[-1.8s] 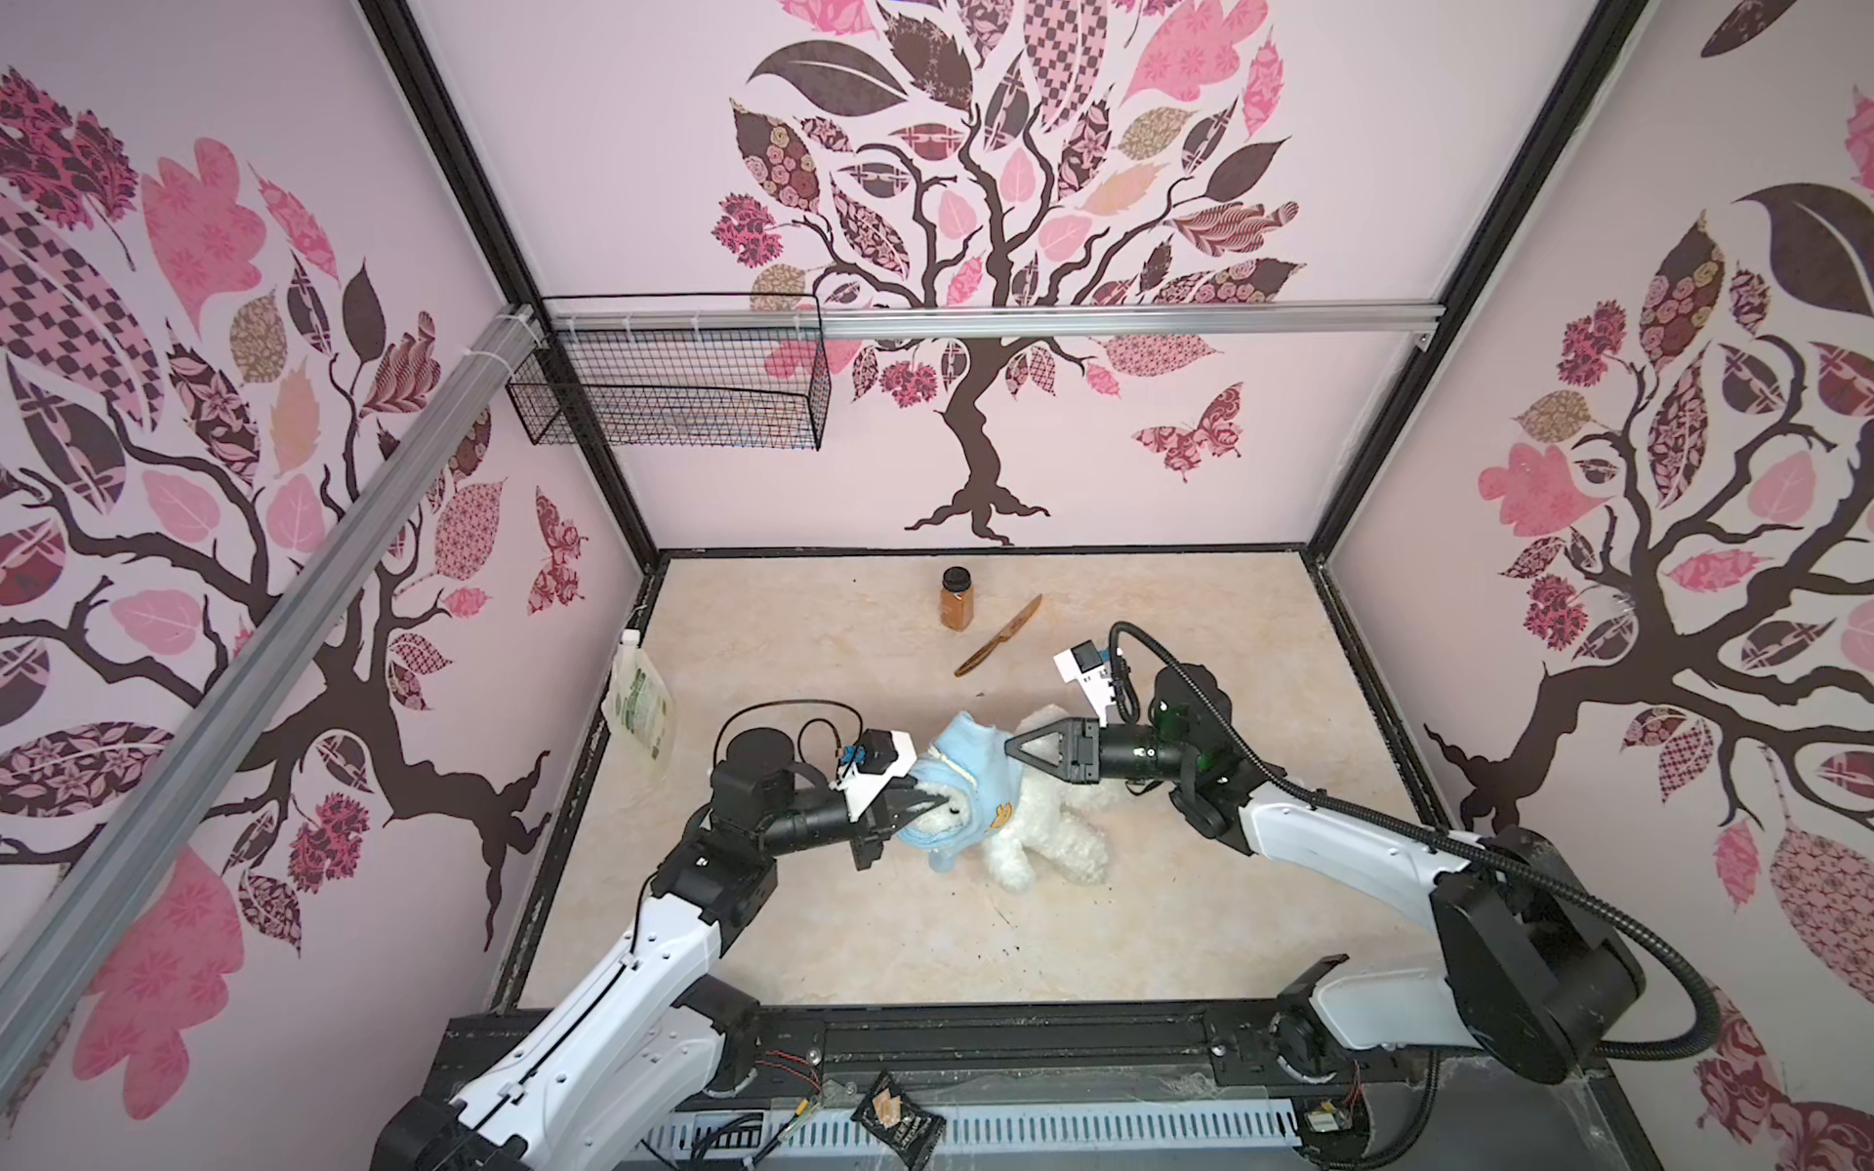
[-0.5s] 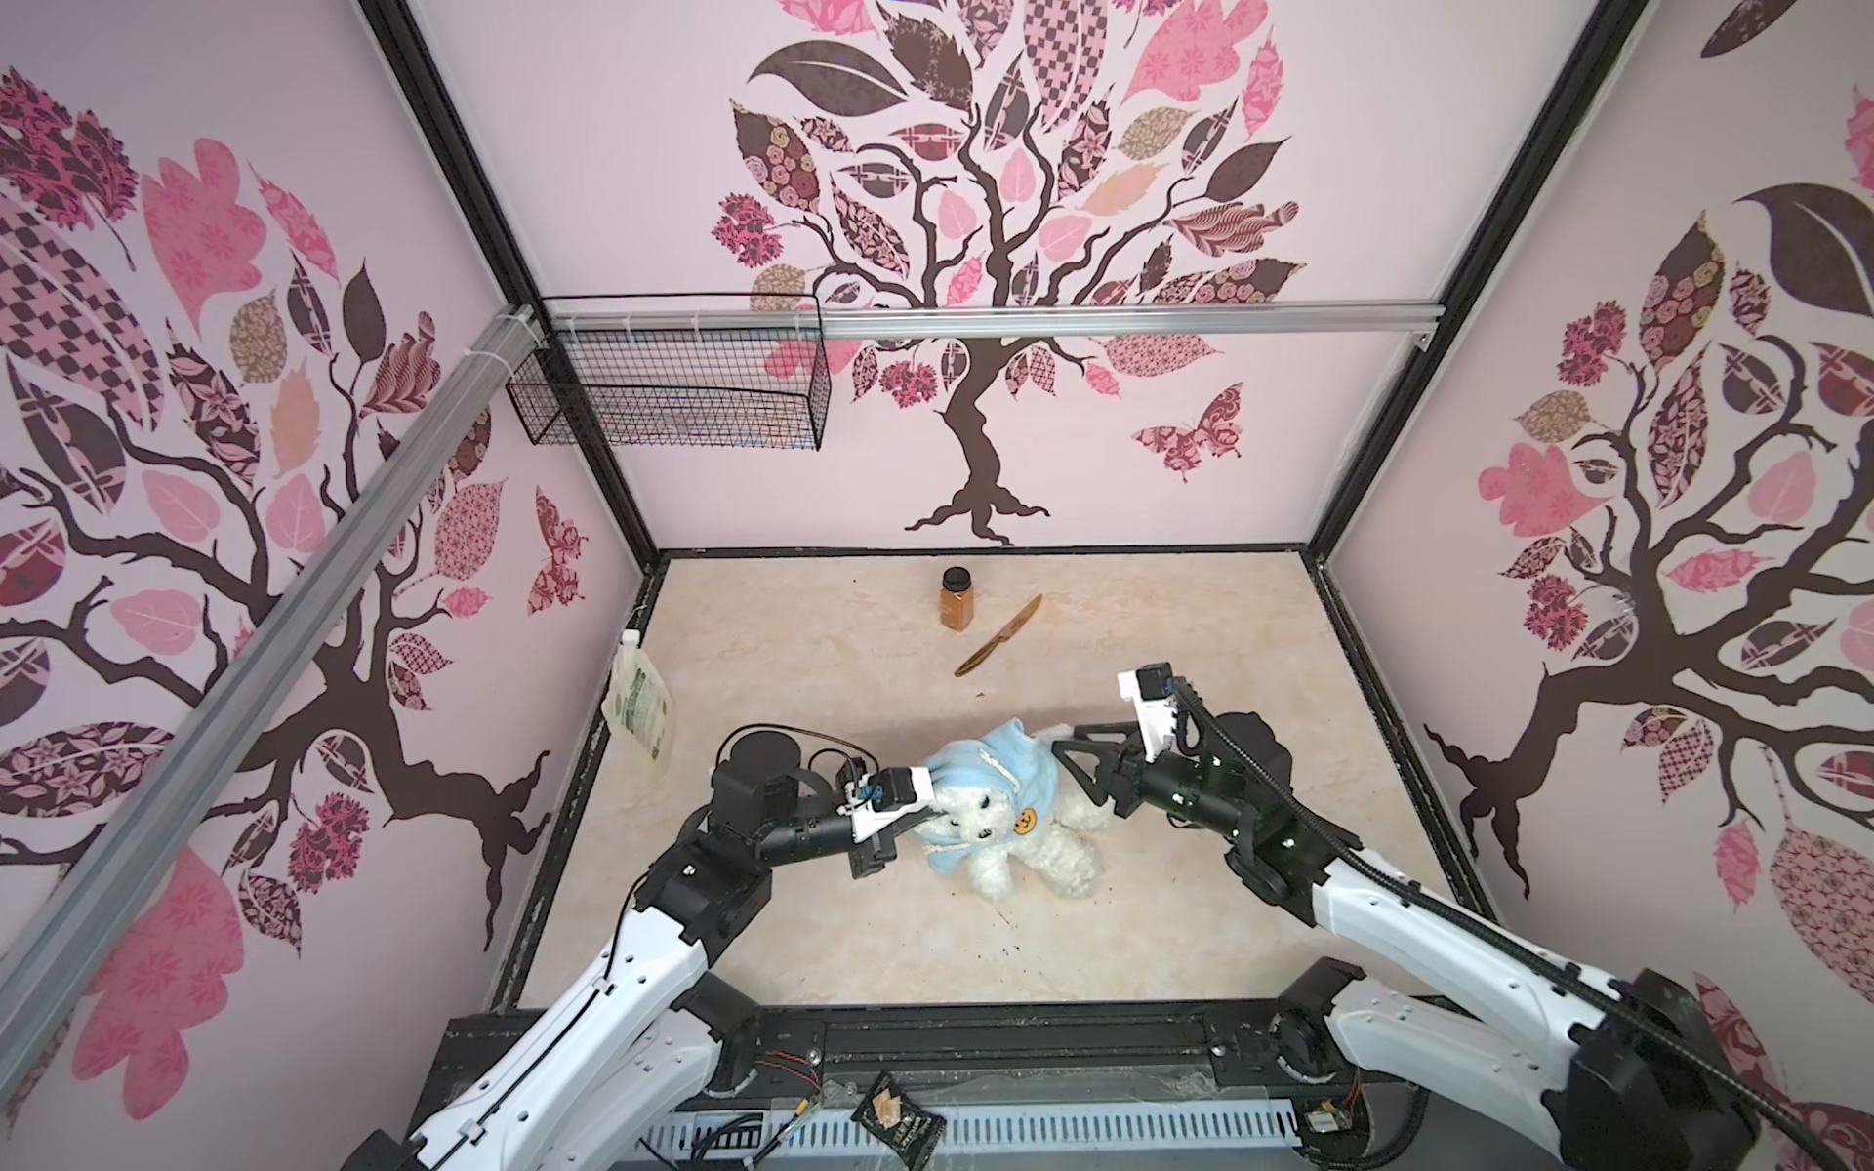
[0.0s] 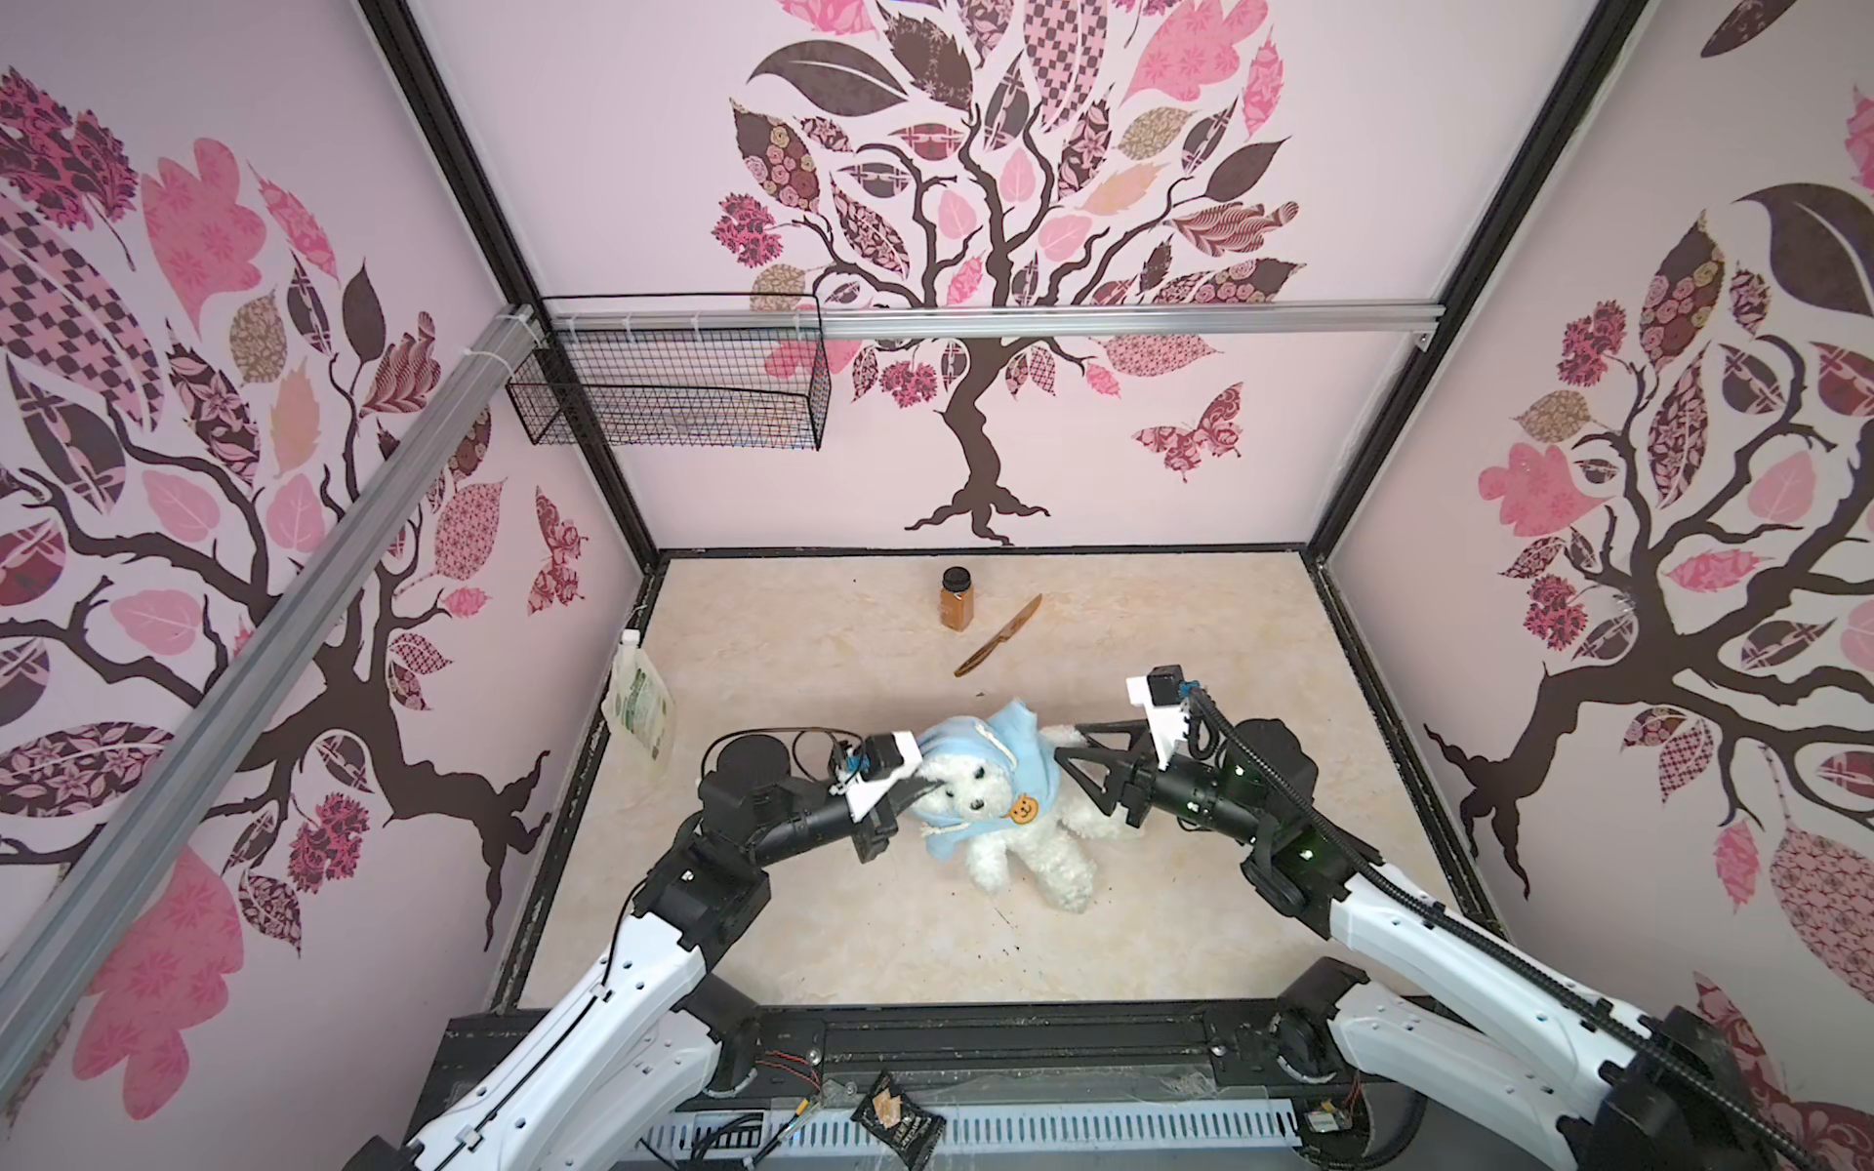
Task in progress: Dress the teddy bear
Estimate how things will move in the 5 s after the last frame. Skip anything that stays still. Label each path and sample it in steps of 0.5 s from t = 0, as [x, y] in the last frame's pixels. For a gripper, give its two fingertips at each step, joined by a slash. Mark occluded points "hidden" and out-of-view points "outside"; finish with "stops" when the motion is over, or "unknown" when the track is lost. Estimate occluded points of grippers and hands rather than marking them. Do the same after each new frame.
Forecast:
white teddy bear: [1013, 805] [969, 729] [994, 721] [1001, 717] [1000, 707] [1006, 714] [984, 729] [967, 735] [981, 735] stops
light blue shirt: [990, 779] [937, 741] [950, 734] [956, 730] [966, 725] [984, 734] [976, 750] stops
robot's left gripper: [945, 770]/[946, 775] [899, 728]/[901, 726] [908, 720]/[908, 717] [916, 722]/[916, 719] [919, 719]/[919, 716] [920, 744]/[922, 742] [921, 726]/[923, 725] stops
robot's right gripper: [1054, 754]/[1073, 732] [989, 839]/[999, 814] [988, 809]/[999, 792] [985, 773]/[998, 758] [990, 749]/[992, 748] [1088, 738]/[1090, 738] [1069, 751]/[1081, 743] [922, 840]/[940, 802] [959, 790]/[961, 787] [974, 828]/[990, 806] [947, 776]/[966, 757]

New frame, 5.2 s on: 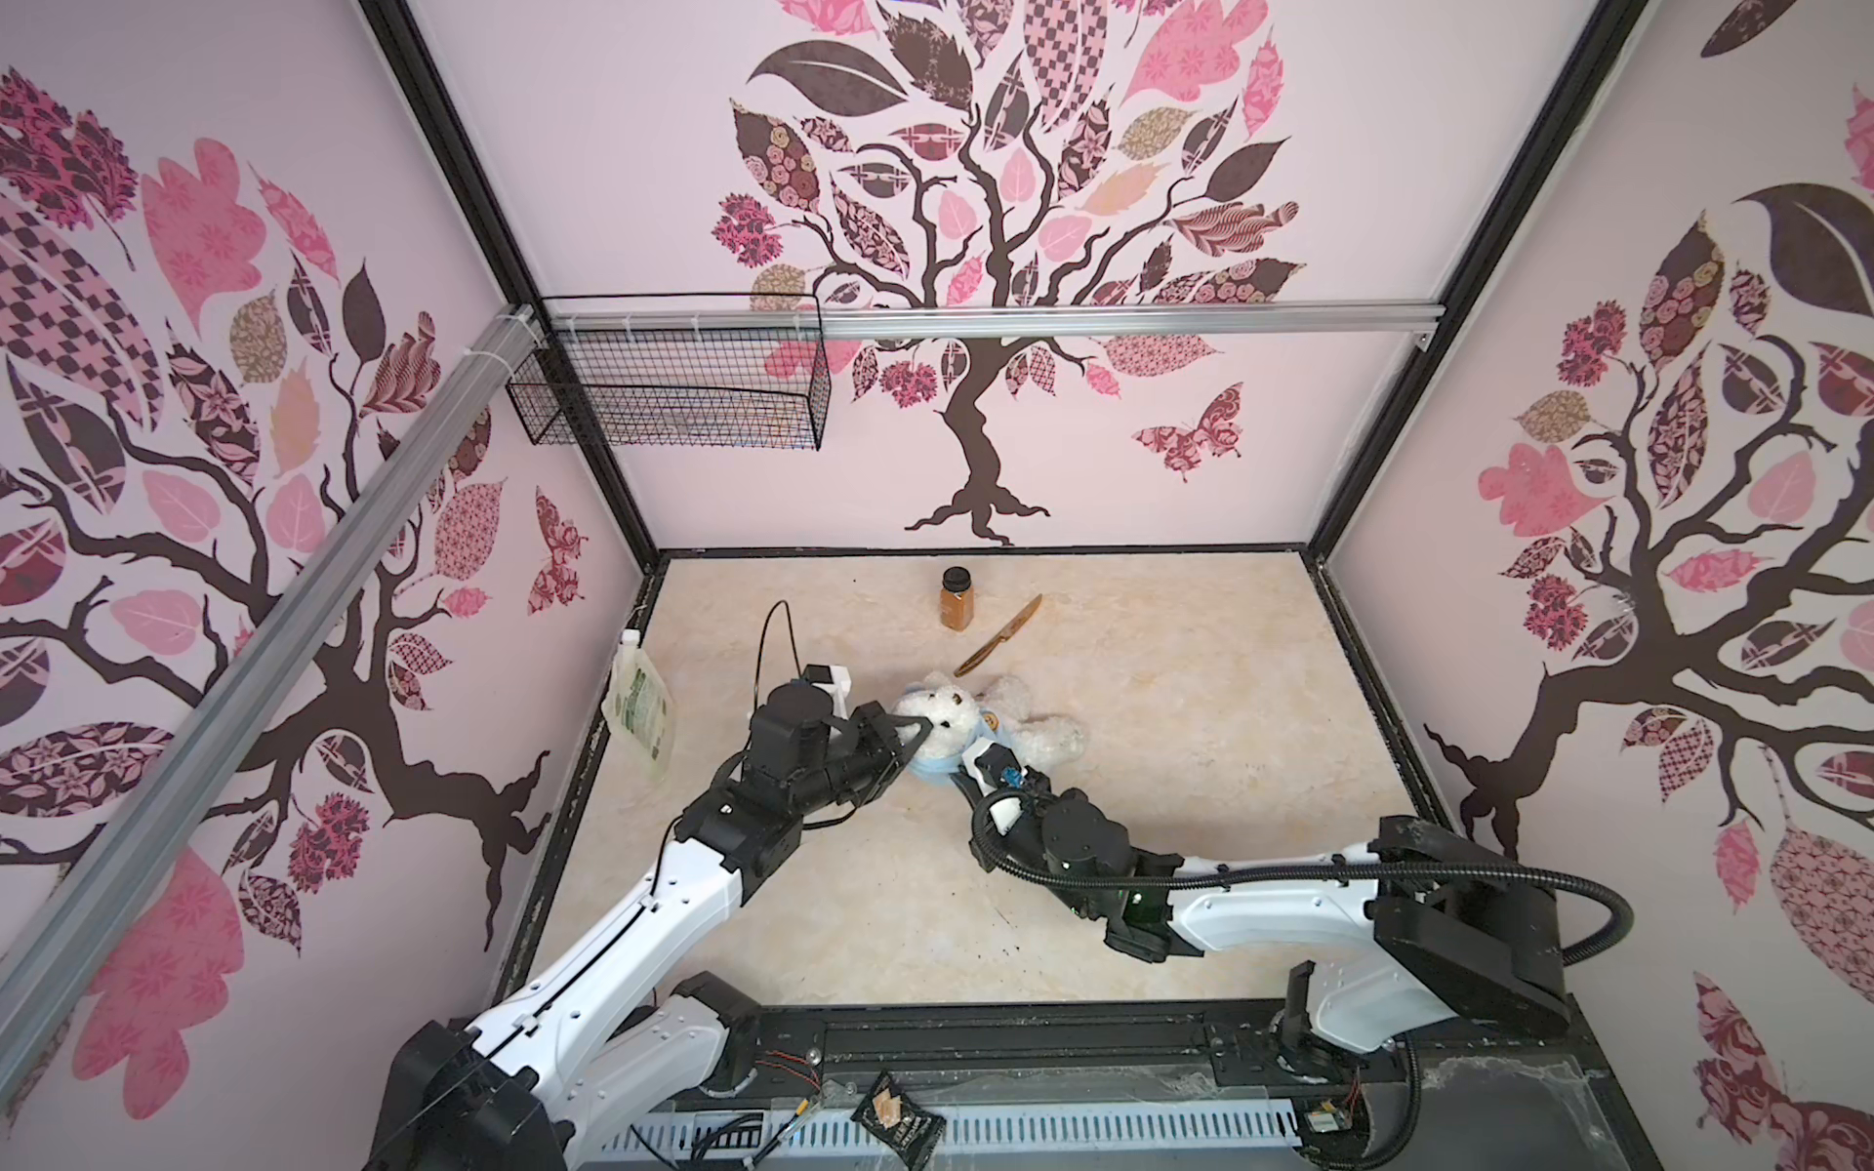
light blue shirt: [966, 752] [963, 761] [960, 764] [960, 770] [959, 763] [953, 733] [962, 725] [963, 723] [961, 718] [980, 719] [1002, 729]
robot's right gripper: [954, 770]/[956, 768] [962, 785]/[964, 783] [964, 789]/[967, 787] [968, 795]/[971, 794] [974, 798]/[976, 796] [1036, 852]/[1045, 845] [942, 798]/[966, 773] [924, 783]/[955, 773] [921, 748]/[934, 749] [948, 756]/[949, 756] [1002, 770]/[1004, 770]

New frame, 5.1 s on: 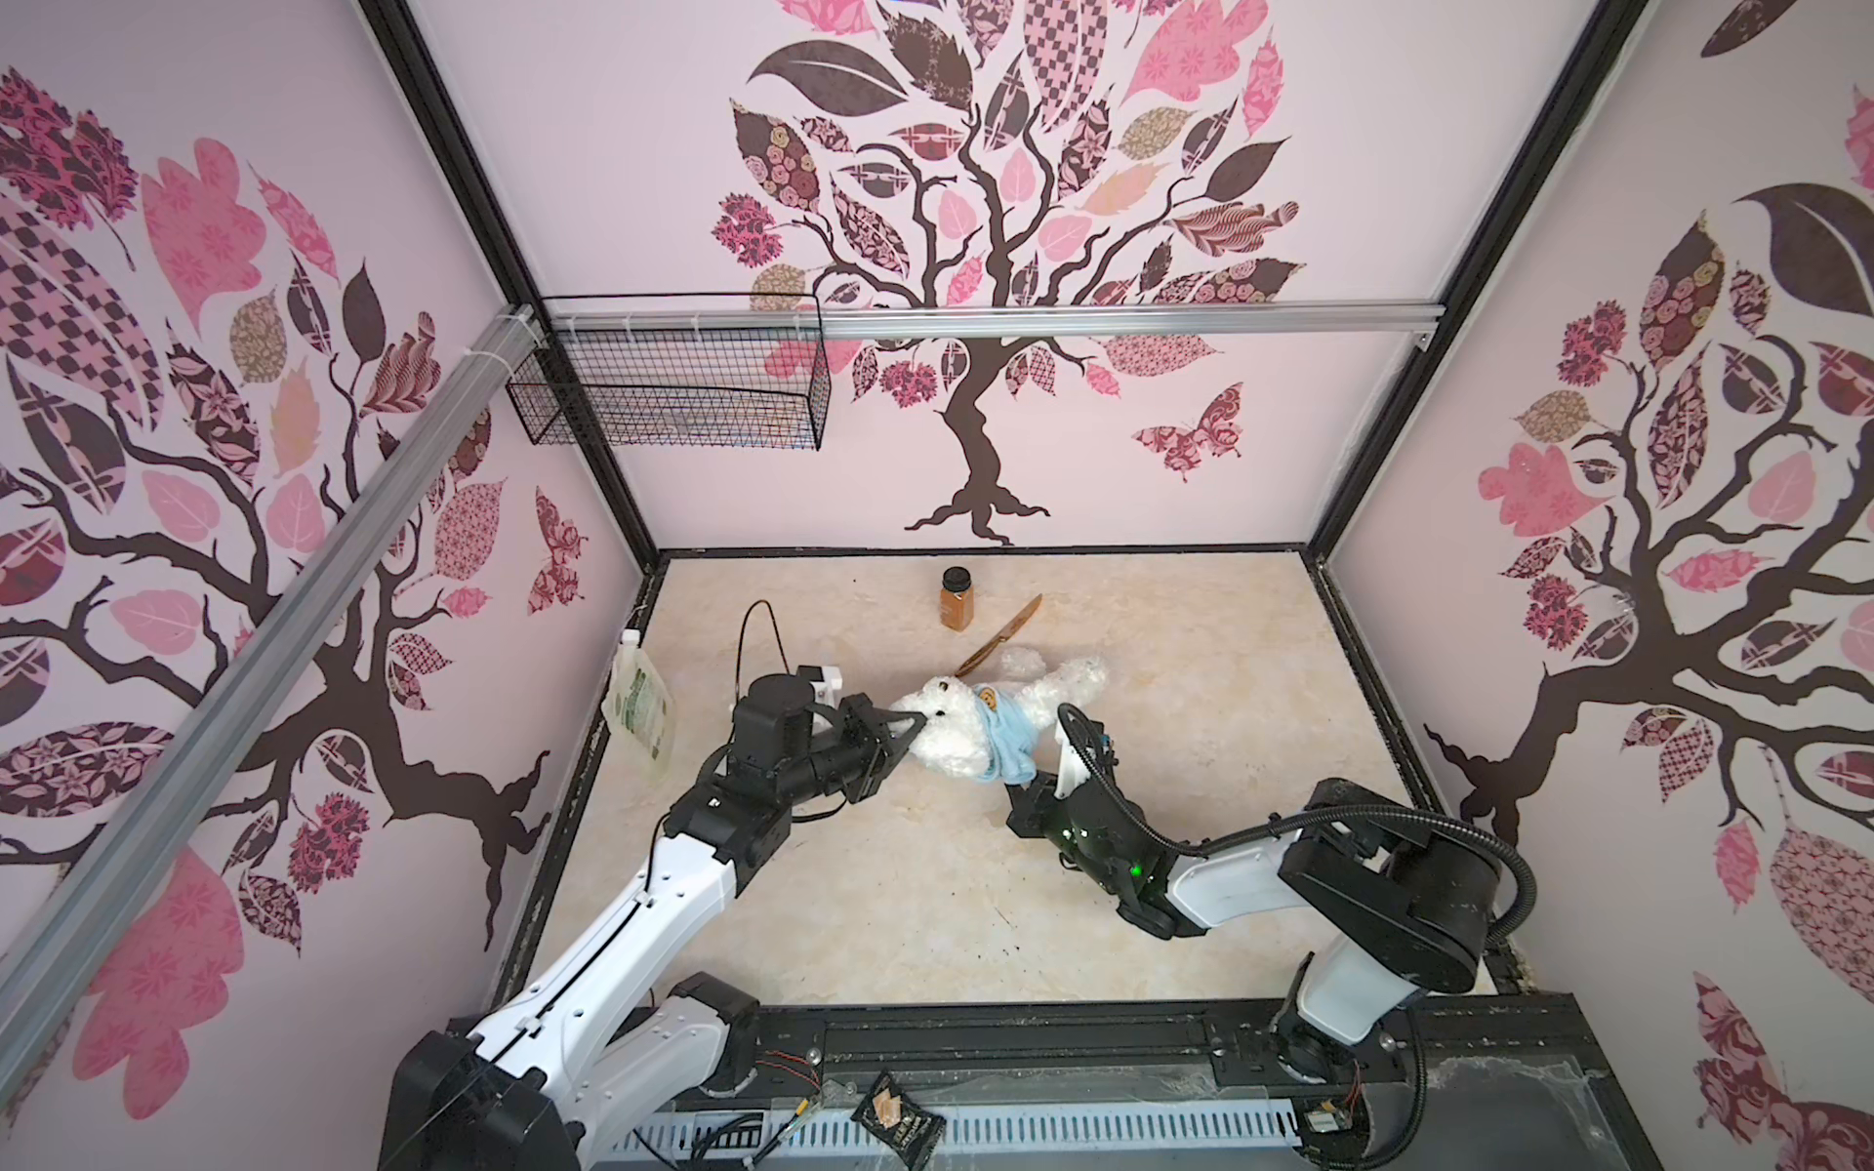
white teddy bear: [995, 717] [978, 711] [1030, 772] [1028, 791] [1025, 796] [1029, 790] [1042, 791] [1040, 793] [1040, 786] [1062, 784] [1050, 772]
light blue shirt: [1007, 732] [995, 726] [1043, 787] [1022, 795] [1013, 795] [1017, 784] [1031, 779] [1028, 779] [1030, 771] [1063, 771] [1065, 748]
robot's left gripper: [921, 722]/[922, 719] [924, 701]/[926, 699] [978, 764]/[980, 764] [954, 783]/[977, 773] [958, 781]/[974, 767] [967, 765]/[968, 764] [976, 766]/[977, 766] [976, 767]/[978, 767] [977, 765]/[978, 765] [1005, 799]/[1007, 801] [973, 763]/[975, 764]
robot's right gripper: [1007, 768]/[1009, 768] [1023, 790]/[1049, 779] [1077, 732]/[1102, 729] [1055, 792]/[1066, 792] [1051, 797]/[1059, 797] [1071, 790]/[1098, 783] [1057, 787]/[1066, 786] [1044, 774]/[1052, 774] [1050, 753]/[1051, 753] [1102, 734]/[1103, 734] [1123, 728]/[1124, 728]

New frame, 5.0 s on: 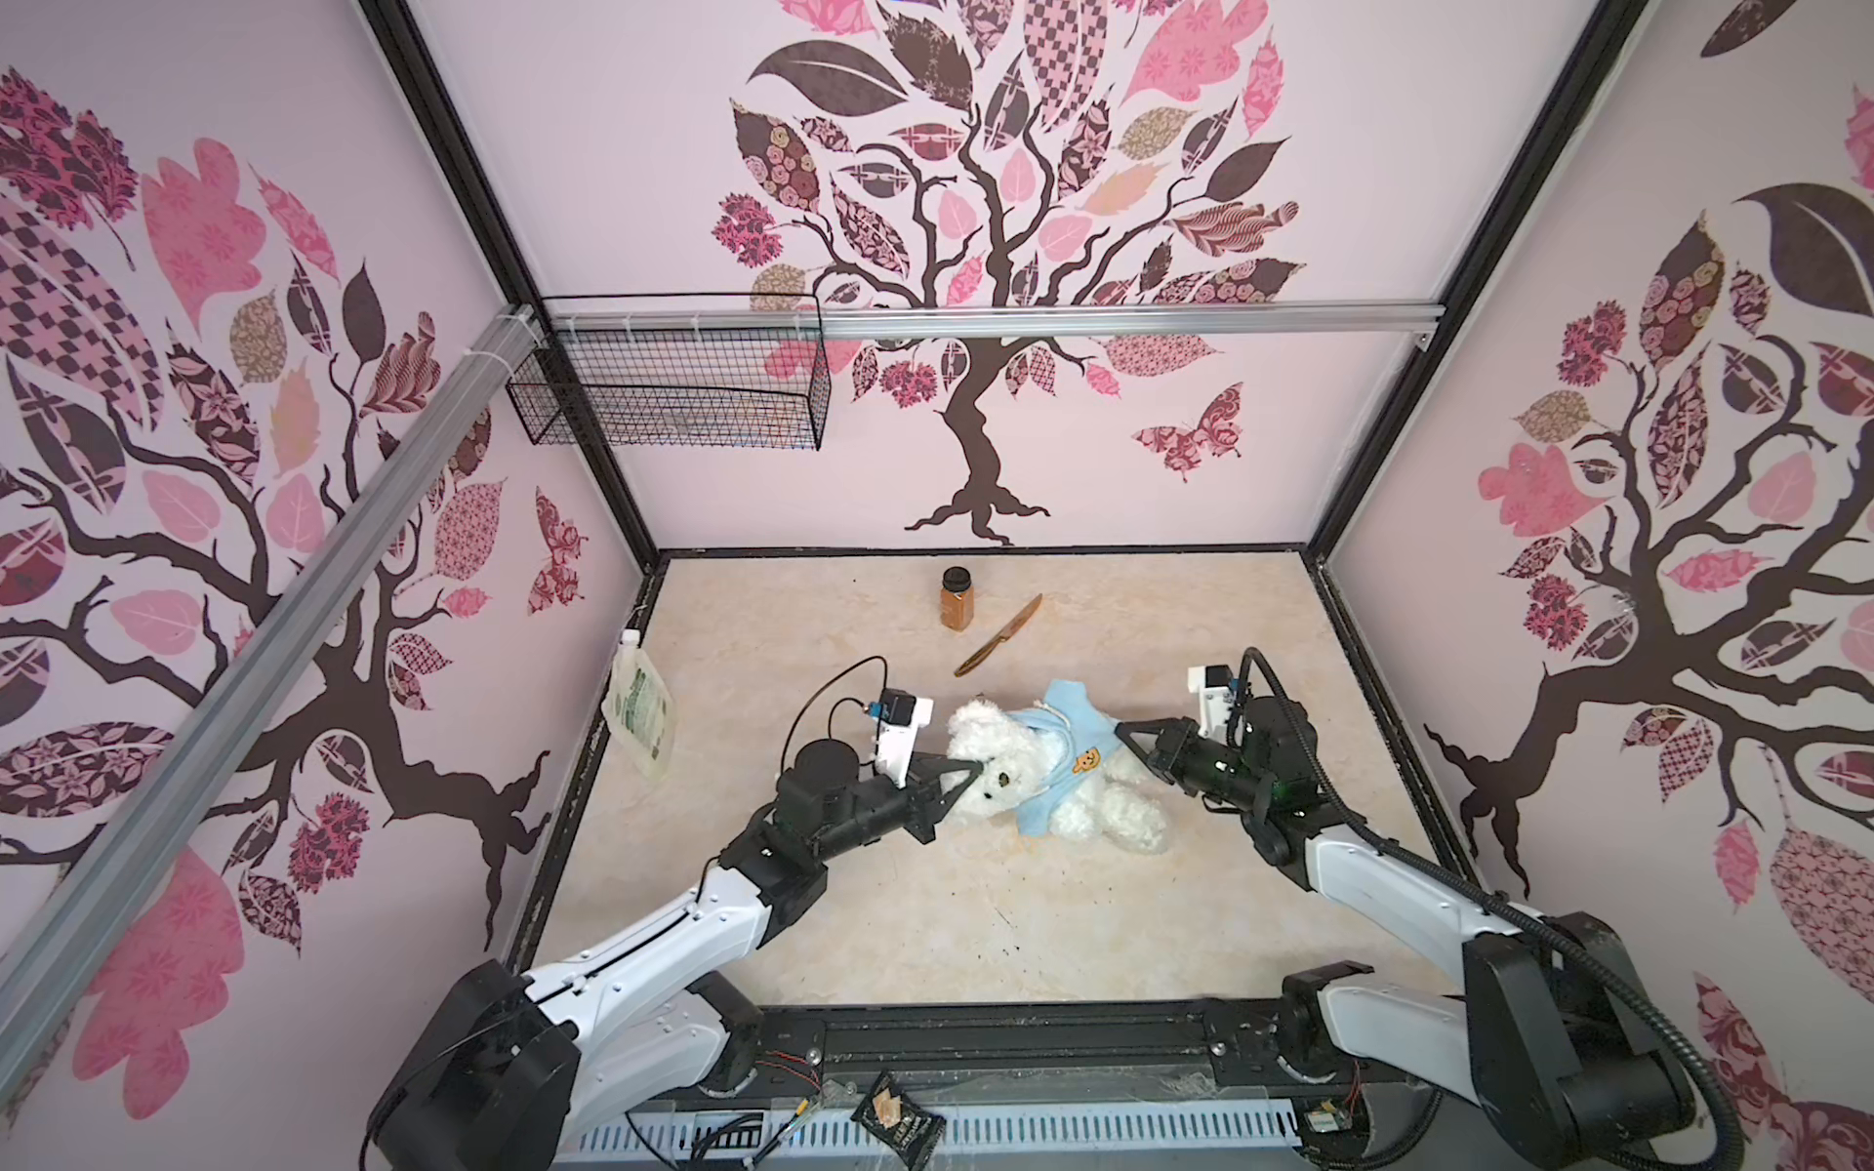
white teddy bear: [1051, 773] [1040, 758] [1008, 729] [1011, 704] [1016, 695] [1020, 690] [1022, 688] [1028, 691] [1040, 703] [1033, 711] [1029, 725]
light blue shirt: [1066, 749] [1060, 735] [1011, 718] [1004, 703] [1009, 698] [1014, 695] [1016, 694] [1019, 700] [1034, 708] [1046, 715] [1051, 726]
robot's left gripper: [975, 764]/[977, 765] [953, 743]/[954, 743] [940, 693]/[941, 691] [929, 681]/[928, 678] [930, 681]/[930, 679] [938, 682]/[937, 679] [940, 682]/[939, 679] [935, 700]/[935, 697] [942, 722]/[944, 720] [927, 729]/[928, 728] [935, 738]/[937, 737]
robot's right gripper: [1123, 727]/[1124, 728] [1117, 712]/[1117, 713] [1094, 685]/[1106, 689] [1017, 782]/[1031, 764] [1016, 750]/[1028, 738] [1013, 728]/[1021, 721] [1021, 720]/[1027, 715] [1046, 717]/[1047, 717] [1077, 719]/[1079, 719] [1128, 712]/[1129, 712] [1133, 723]/[1134, 724]

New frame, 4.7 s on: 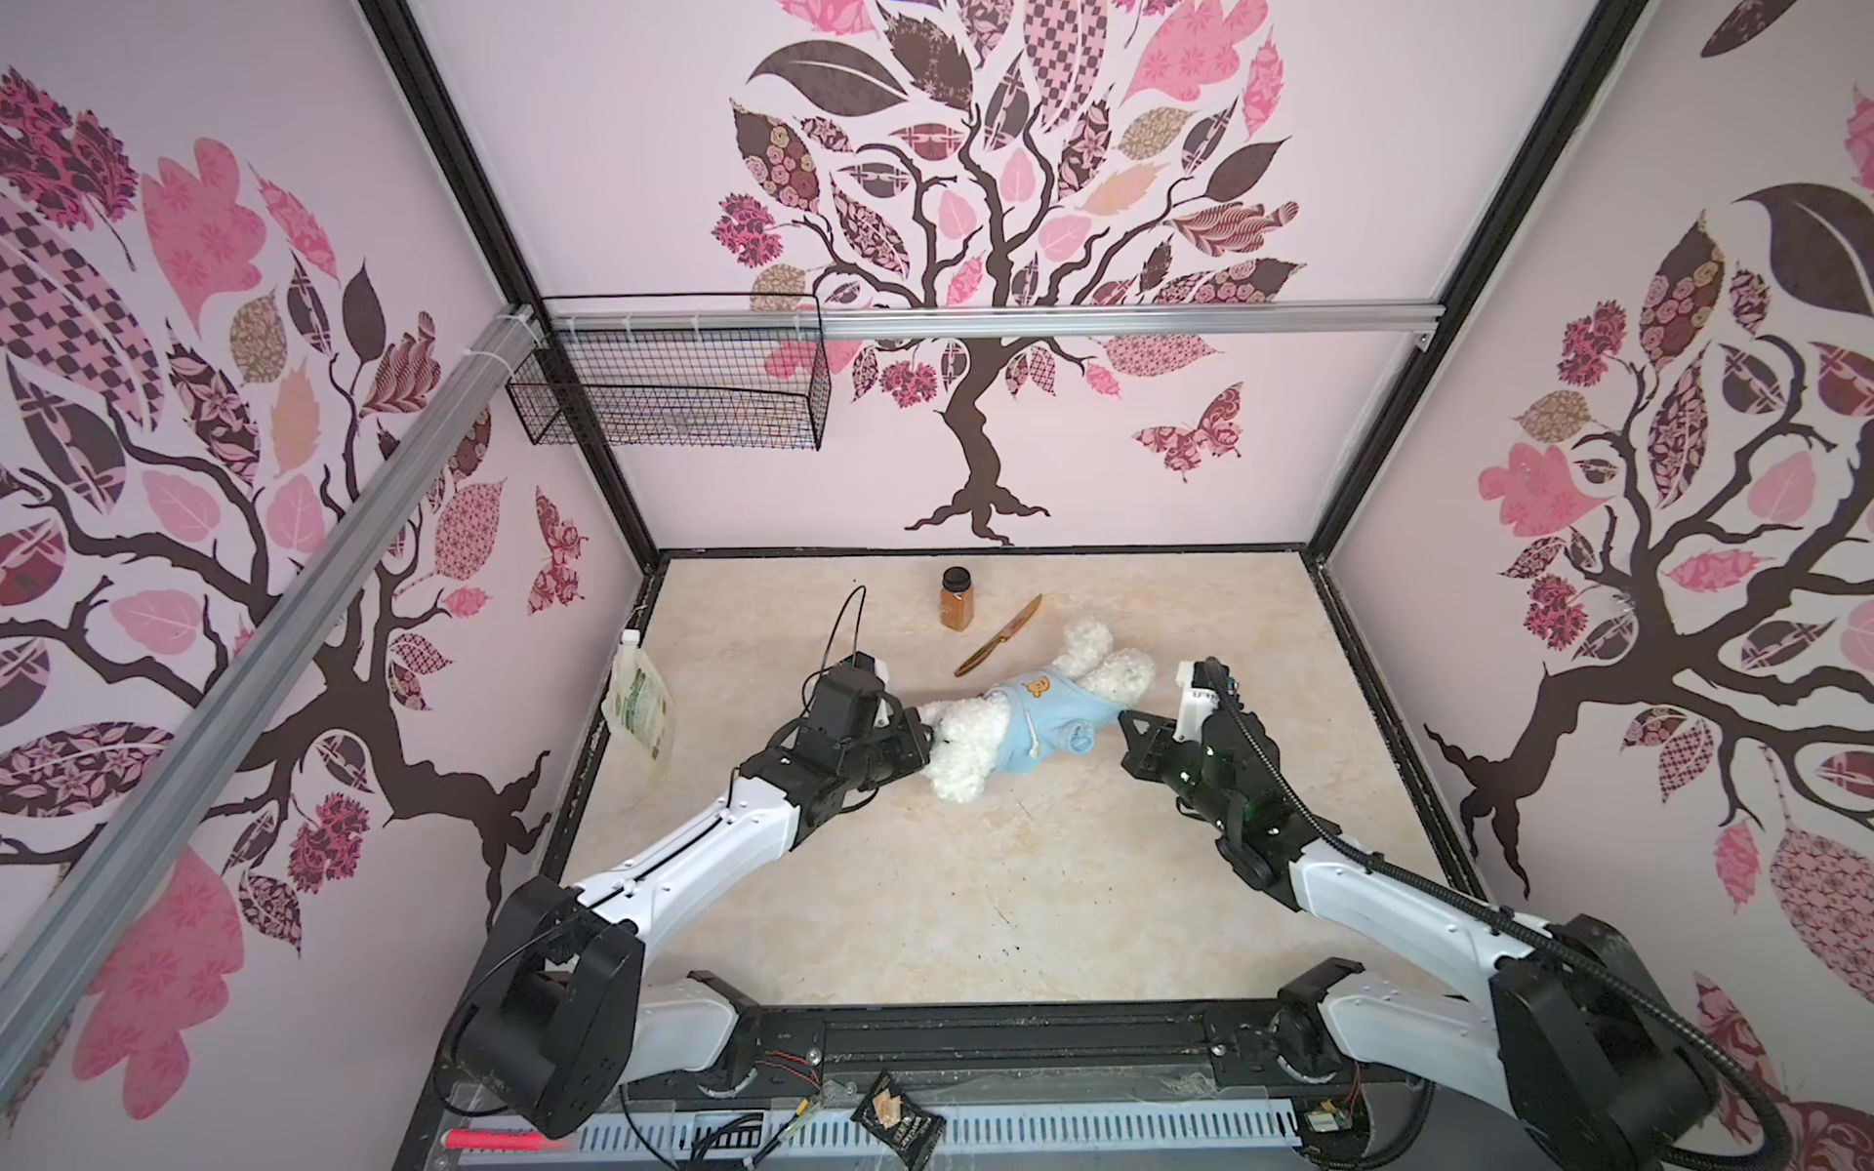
white teddy bear: [1031, 714] [1028, 732] [1023, 745] [1019, 758] [1016, 758] [1016, 758] [1017, 758] [1019, 761] [1018, 773] [1016, 787] [1034, 789]
light blue shirt: [1051, 717] [1051, 732] [1042, 745] [1034, 758] [1037, 758] [1036, 758] [1036, 759] [1045, 763] [1042, 775] [1040, 785] [1057, 789]
robot's left gripper: [928, 737]/[930, 736] [933, 742]/[935, 741] [939, 753]/[941, 751] [939, 754]/[941, 752] [933, 753]/[935, 752] [932, 756]/[934, 755] [932, 757]/[934, 756] [935, 755]/[936, 754] [921, 773]/[942, 752] [926, 775]/[952, 733] [953, 756]/[957, 752]
robot's right gripper: [1125, 713]/[1127, 713] [1119, 732]/[1121, 733] [1101, 724]/[1121, 723] [1058, 727]/[1070, 728] [1110, 740]/[1111, 741] [1059, 721]/[1076, 721] [1053, 726]/[1055, 726] [1088, 736]/[1090, 737] [1071, 761]/[1072, 761] [1067, 778]/[1068, 778] [1079, 777]/[1100, 772]

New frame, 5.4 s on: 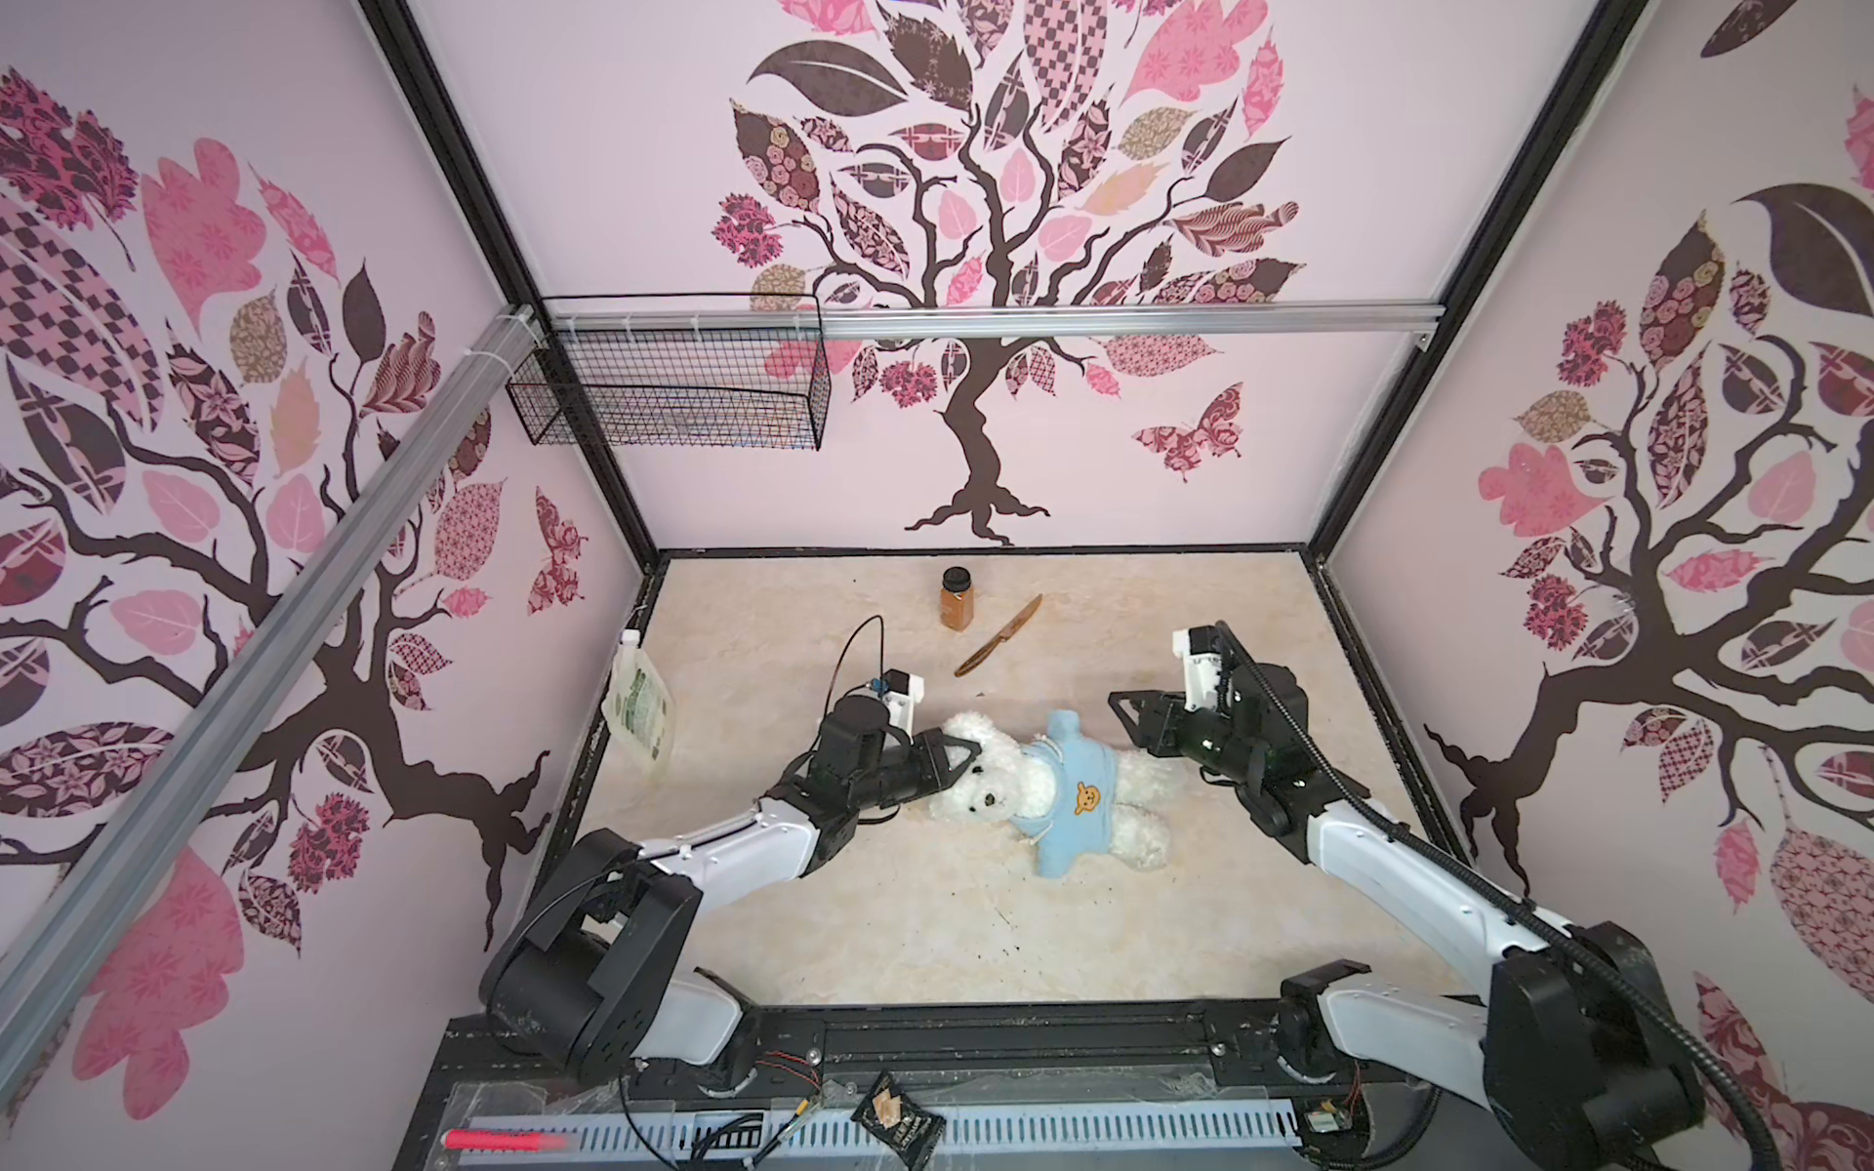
white teddy bear: [1048, 790] [1046, 789] [1043, 788] [1034, 785] [1026, 785] [1019, 785] [1018, 783] [1010, 778] [994, 773] [993, 773] [1004, 761]
light blue shirt: [1072, 793] [1069, 791] [1066, 788] [1059, 783] [1050, 782] [1045, 785] [1044, 784] [1033, 780] [1007, 774] [1011, 775] [1025, 758]
robot's left gripper: [973, 750]/[976, 749] [970, 747]/[972, 746] [967, 746]/[970, 745] [959, 746]/[961, 745] [922, 751]/[944, 732] [869, 736]/[914, 709] [925, 775]/[970, 778] [988, 827]/[1031, 857] [938, 821]/[985, 830] [959, 836]/[997, 838] [1014, 800]/[1019, 800]
robot's right gripper: [1108, 699]/[1130, 699] [1095, 744]/[1107, 747] [1104, 754]/[1106, 754] [1113, 747]/[1117, 748] [1100, 741]/[1120, 742] [1102, 762]/[1134, 759] [1086, 795]/[1120, 790] [1051, 823]/[1072, 822] [1045, 811]/[1062, 805] [1056, 773]/[1080, 764] [1060, 775]/[1086, 765]

